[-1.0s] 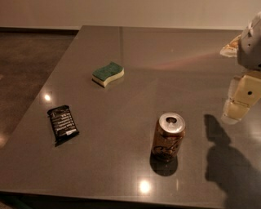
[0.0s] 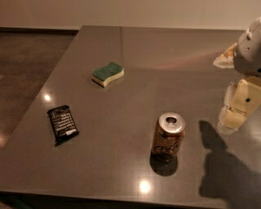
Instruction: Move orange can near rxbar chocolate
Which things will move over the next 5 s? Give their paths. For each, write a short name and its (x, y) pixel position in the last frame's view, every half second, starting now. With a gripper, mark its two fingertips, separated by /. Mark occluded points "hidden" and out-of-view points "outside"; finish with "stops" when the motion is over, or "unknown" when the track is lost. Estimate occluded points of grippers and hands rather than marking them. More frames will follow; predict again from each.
orange soda can: (168, 137) (168, 137) (168, 137) (168, 137) (168, 137) (164, 135) (154, 127) (135, 120) (116, 114) (106, 112) (97, 110)
robot gripper: (215, 63)/(223, 131) (198, 78)/(207, 150) (181, 94)/(189, 167) (172, 100)/(178, 172) (164, 109)/(166, 161) (155, 114)/(154, 146) (146, 106)/(143, 135) (127, 100)/(124, 128) (108, 93)/(104, 121) (100, 91)/(95, 119) (91, 90)/(86, 117)

